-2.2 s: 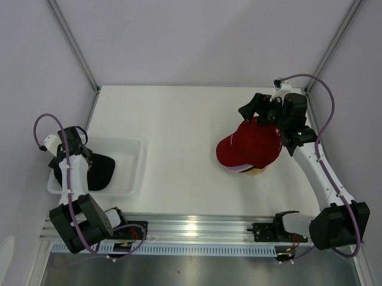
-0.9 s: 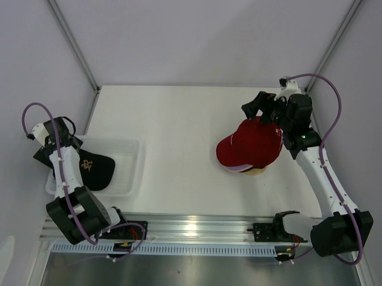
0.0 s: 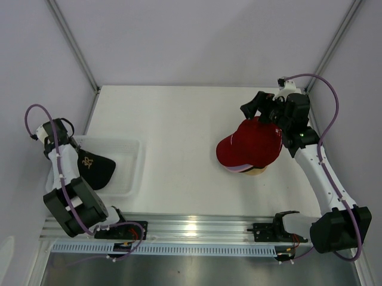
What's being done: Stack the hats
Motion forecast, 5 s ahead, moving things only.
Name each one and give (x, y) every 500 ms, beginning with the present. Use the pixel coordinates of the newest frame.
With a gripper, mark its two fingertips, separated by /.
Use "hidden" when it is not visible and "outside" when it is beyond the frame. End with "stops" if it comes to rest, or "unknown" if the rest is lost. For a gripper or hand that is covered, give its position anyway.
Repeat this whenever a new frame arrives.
black SPORT cap: (85, 168) (115, 124) (191, 137) (209, 133) (210, 137) (211, 136) (235, 122) (251, 136) (254, 138) stops
robot's left gripper: (70, 157)/(70, 157) (104, 111)/(104, 111) (187, 124)/(187, 124) (211, 120)/(211, 120) (210, 127)/(210, 127) (210, 125)/(210, 125) (218, 116)/(218, 116) (237, 126)/(238, 126) (237, 120)/(243, 129) (200, 112)/(217, 117) (213, 133)/(226, 127)
robot's right gripper: (241, 107)/(258, 108) (240, 96)/(257, 95) (239, 97)/(253, 93) (233, 126)/(243, 127) (229, 119)/(238, 120) (224, 120)/(224, 120) (263, 112)/(263, 112) (283, 130)/(283, 130) (287, 133)/(287, 133) (286, 135)/(287, 136) (284, 137)/(285, 138)

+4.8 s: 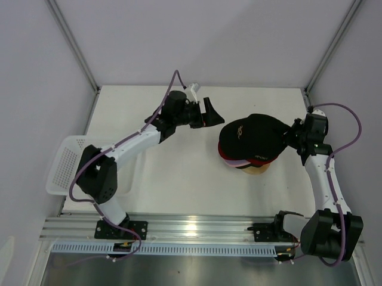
black SPORT cap: (254, 138) (255, 136) (258, 136) (258, 136) (258, 136) (257, 136) (258, 138) (262, 134) (258, 133) (254, 135) (254, 137)
robot's left gripper: (210, 122)/(224, 120) (220, 140)/(230, 132) (230, 129)/(230, 129) (229, 128)/(229, 128) (228, 128)/(228, 128) (228, 128)/(228, 128) (229, 130)/(229, 130) (232, 128)/(232, 128) (228, 125)/(228, 125) (221, 128)/(221, 128) (224, 134)/(224, 134)
robot's right gripper: (284, 136)/(286, 137) (283, 138)/(285, 139) (283, 139)/(289, 143) (290, 132)/(295, 135) (288, 136)/(291, 138) (287, 136)/(287, 136) (295, 132)/(295, 132) (301, 125)/(301, 125) (301, 121)/(301, 121) (293, 125)/(293, 125) (289, 136)/(289, 136)

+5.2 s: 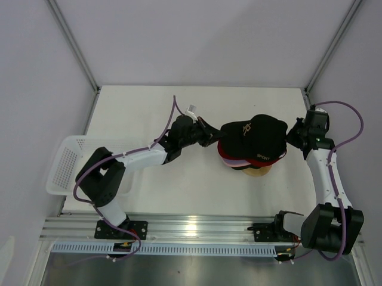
robot's left gripper: (224, 134)/(224, 134) (224, 137)/(224, 137) (220, 134)/(220, 134) (207, 148)/(207, 148) (194, 159)/(194, 159) (190, 146)/(200, 147) (213, 129)/(226, 128) (220, 140)/(230, 134) (227, 129)/(227, 129) (228, 130)/(228, 130) (228, 134)/(228, 134)
robot's right gripper: (288, 138)/(288, 138) (288, 137)/(288, 137) (288, 139)/(288, 139) (285, 144)/(285, 144) (284, 151)/(284, 151) (289, 144)/(294, 147) (289, 142)/(295, 146) (287, 142)/(293, 145) (289, 144)/(290, 145) stops

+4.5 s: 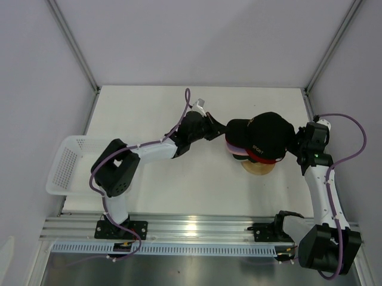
robot's left gripper: (229, 130)/(229, 130) (228, 134)/(228, 134) (222, 141)/(222, 141) (206, 133)/(219, 133) (185, 107)/(203, 112) (156, 114)/(165, 109) (159, 118)/(159, 118) (158, 124)/(158, 124) stops
robot's right gripper: (289, 144)/(289, 144) (289, 143)/(290, 144) (288, 142)/(297, 147) (295, 124)/(316, 137) (277, 111)/(297, 116) (260, 106)/(278, 106) (256, 105)/(274, 106) (258, 105)/(277, 107) (260, 105)/(279, 109) stops

